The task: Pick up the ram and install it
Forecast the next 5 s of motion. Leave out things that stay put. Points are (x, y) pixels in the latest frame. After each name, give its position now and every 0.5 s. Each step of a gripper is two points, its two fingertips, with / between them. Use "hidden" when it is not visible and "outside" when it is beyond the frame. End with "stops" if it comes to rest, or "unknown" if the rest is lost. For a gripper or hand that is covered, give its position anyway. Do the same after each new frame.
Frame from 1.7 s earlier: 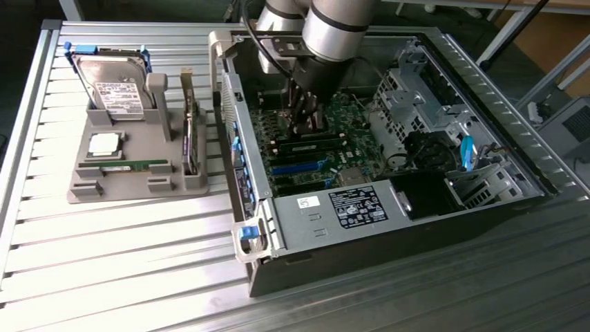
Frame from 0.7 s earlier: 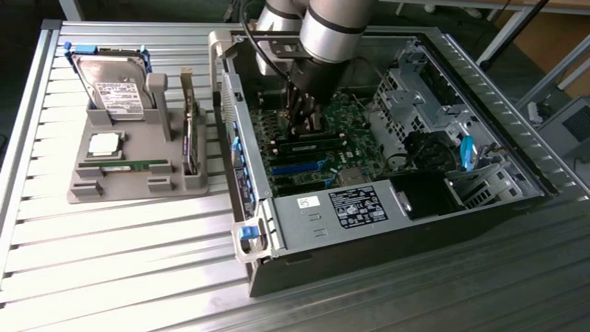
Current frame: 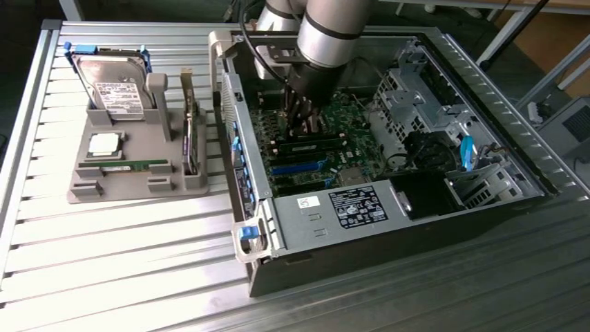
gripper: (290, 140)/(290, 140) (288, 142)/(288, 142) (287, 145)/(287, 145) (287, 144)/(287, 144) (298, 139)/(298, 139) (311, 136)/(311, 136) (323, 127)/(323, 127) (339, 118)/(339, 118) (354, 110)/(354, 110) (368, 100)/(368, 100) (369, 96)/(369, 96)

